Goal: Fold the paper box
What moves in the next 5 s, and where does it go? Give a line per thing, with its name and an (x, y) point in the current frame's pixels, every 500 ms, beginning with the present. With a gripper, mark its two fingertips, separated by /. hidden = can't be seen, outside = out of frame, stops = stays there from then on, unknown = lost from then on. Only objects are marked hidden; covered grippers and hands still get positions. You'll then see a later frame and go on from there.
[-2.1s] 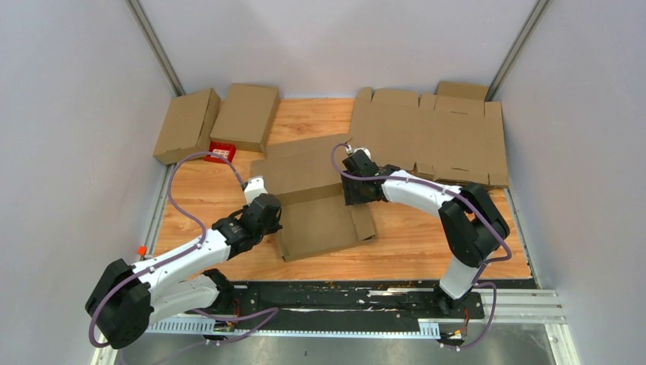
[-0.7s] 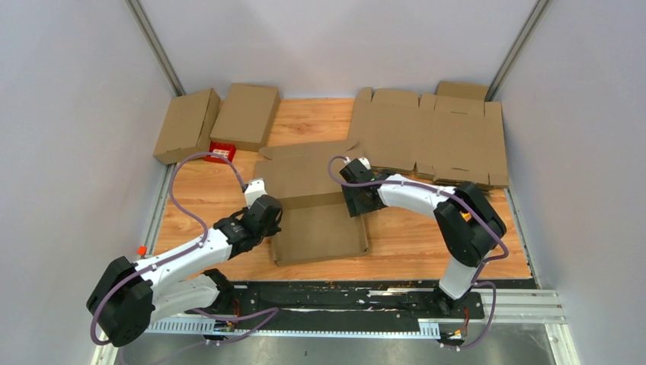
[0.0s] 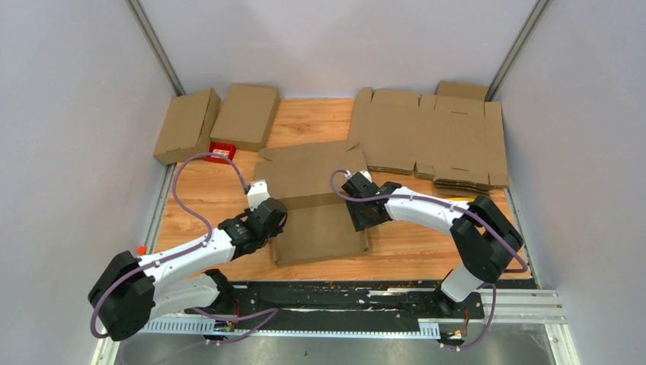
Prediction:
brown cardboard box: (314, 203) (314, 202) (311, 203) (309, 204) (308, 205) (306, 206) (306, 207) (307, 207) (308, 207) (307, 199) (310, 188)
robot's left gripper: (272, 221)/(272, 221) (274, 222)/(274, 222) (270, 222)/(270, 222) (269, 225)/(269, 225) (266, 225)/(266, 225) (262, 227)/(280, 225) (251, 209)/(276, 203) (232, 203)/(255, 191) (248, 189)/(253, 186) (255, 174)/(255, 174) (264, 175)/(264, 175)
robot's right gripper: (361, 226)/(375, 221) (365, 221)/(367, 221) (357, 221)/(370, 216) (357, 217)/(361, 216) (350, 233)/(370, 224) (363, 230)/(366, 229) (352, 219)/(377, 209) (353, 164)/(376, 165) (341, 163)/(348, 163) (339, 161)/(340, 161) (349, 153)/(350, 153)

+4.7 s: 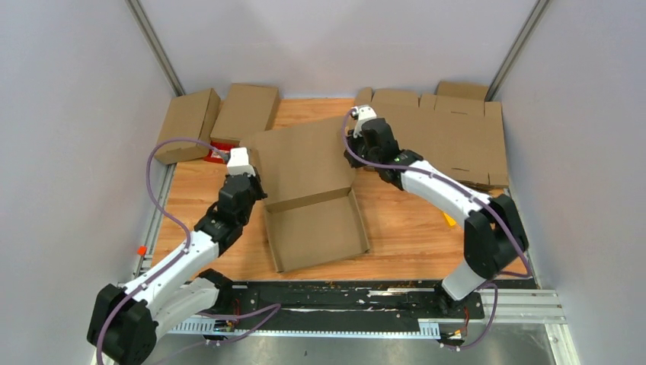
brown cardboard box: (307, 195) (314, 183) (321, 159) (334, 170) (340, 178) (340, 186) stops
robot's left gripper: (258, 174)/(258, 174) (270, 168)/(270, 168) (280, 148)/(280, 148) (292, 157)/(292, 157) (297, 161)/(297, 161) (299, 163)/(299, 163) (298, 163)/(298, 163) (298, 163)/(298, 163) (294, 163)/(297, 165) (259, 147)/(281, 150) (277, 141)/(294, 146)
robot's right gripper: (345, 154)/(346, 154) (353, 155)/(354, 155) (360, 133)/(361, 132) (354, 153)/(376, 147) (373, 147)/(401, 143) (391, 143)/(417, 143) (395, 156)/(412, 157) (394, 156)/(404, 157) (395, 149)/(396, 149) (392, 144)/(393, 144) (389, 145)/(390, 144)

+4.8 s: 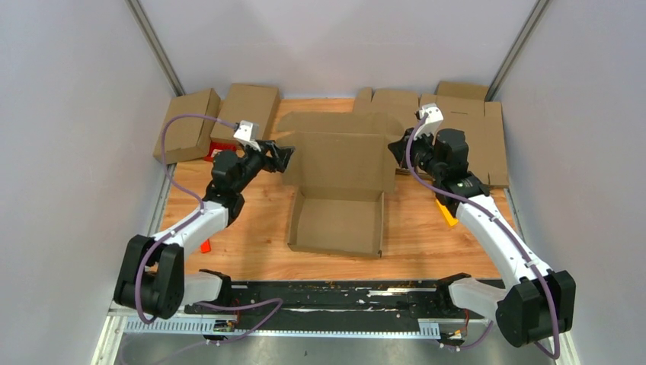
brown cardboard box: (338, 185) (338, 185) (336, 175) (332, 163) (330, 179) (338, 186) (346, 193) (345, 201) (343, 209) stops
robot's left gripper: (274, 141)/(292, 146) (287, 138)/(288, 138) (289, 137)/(289, 137) (282, 132)/(282, 132) (282, 156)/(282, 156) (297, 167)/(297, 167) (303, 182)/(303, 182) (303, 198)/(303, 198) (289, 209)/(300, 214) (267, 197)/(288, 205) (280, 180)/(295, 183)
robot's right gripper: (390, 145)/(391, 144) (389, 145)/(390, 145) (389, 139)/(389, 139) (379, 123)/(380, 122) (371, 141)/(372, 141) (384, 157)/(385, 157) (378, 183)/(392, 181) (377, 207)/(406, 199) (371, 219)/(396, 207) (376, 208)/(402, 196) (366, 196)/(378, 191)

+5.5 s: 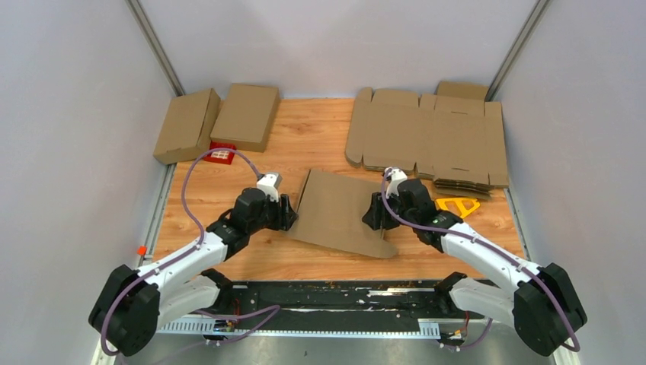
brown cardboard box: (340, 213) (340, 213) (340, 213) (339, 213) (333, 213) (322, 223) (322, 224) (322, 224) (326, 216) (324, 206) (361, 169)
robot's left gripper: (285, 212)/(297, 215) (279, 204)/(294, 207) (288, 187)/(305, 189) (305, 189)/(306, 190) (302, 184)/(303, 184) (286, 182)/(305, 186) (267, 202)/(273, 202) (267, 215)/(267, 215) (268, 217)/(268, 217) (269, 214)/(269, 214) (279, 224)/(279, 224)
robot's right gripper: (362, 219)/(374, 216) (372, 204)/(395, 201) (377, 201)/(394, 204) (377, 207)/(382, 208) (372, 209)/(376, 209) (358, 225)/(378, 222) (359, 202)/(375, 198) (339, 186)/(353, 183) (351, 185)/(356, 185) (355, 181)/(356, 181) (365, 189)/(366, 189)

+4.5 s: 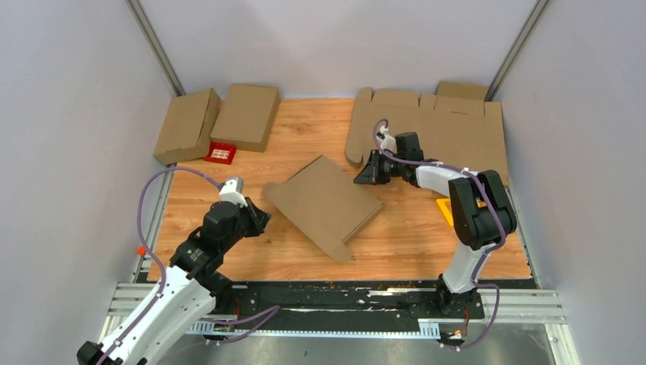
brown cardboard box: (324, 206) (364, 166) (339, 174) (333, 181) (333, 188) (329, 192) (324, 194) (325, 194) (327, 194) (333, 203) (341, 215)
robot's left gripper: (270, 214)/(270, 214) (281, 223)/(281, 223) (317, 195)/(317, 195) (329, 189)/(329, 189) (326, 208)/(326, 208) (311, 203)/(313, 204) (308, 202)/(311, 203) (311, 203)/(314, 204) (314, 204)/(317, 205) (303, 194)/(306, 195) (276, 170)/(296, 173)
robot's right gripper: (357, 180)/(358, 180) (365, 189)/(366, 189) (359, 193)/(361, 194) (346, 201)/(349, 200) (343, 207)/(347, 206) (346, 203)/(353, 200) (346, 188)/(368, 178) (320, 200)/(344, 188) (317, 213)/(343, 196) (330, 215)/(348, 201) (347, 235)/(362, 218)

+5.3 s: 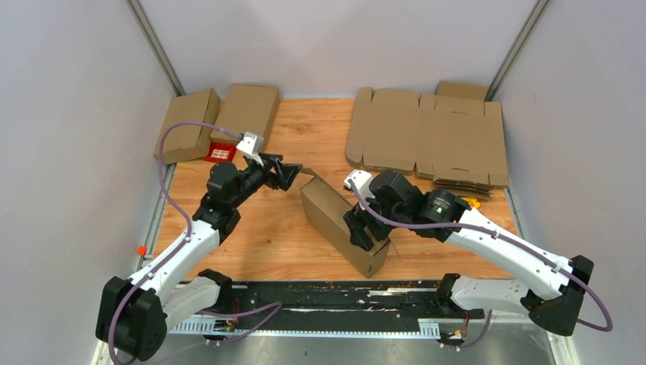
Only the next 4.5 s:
robot's left gripper: (282, 156)/(301, 164) (299, 161)/(309, 171) (305, 169)/(310, 175) (309, 175)/(309, 175) (311, 178)/(311, 178) stops
robot's right gripper: (352, 241)/(367, 223) (352, 242)/(368, 222) (353, 241)/(369, 221) (357, 233)/(369, 220) (357, 231)/(373, 215) (357, 232)/(379, 210) (362, 235)/(386, 214) (355, 242)/(379, 219) (344, 235)/(366, 212) (347, 230)/(363, 214)

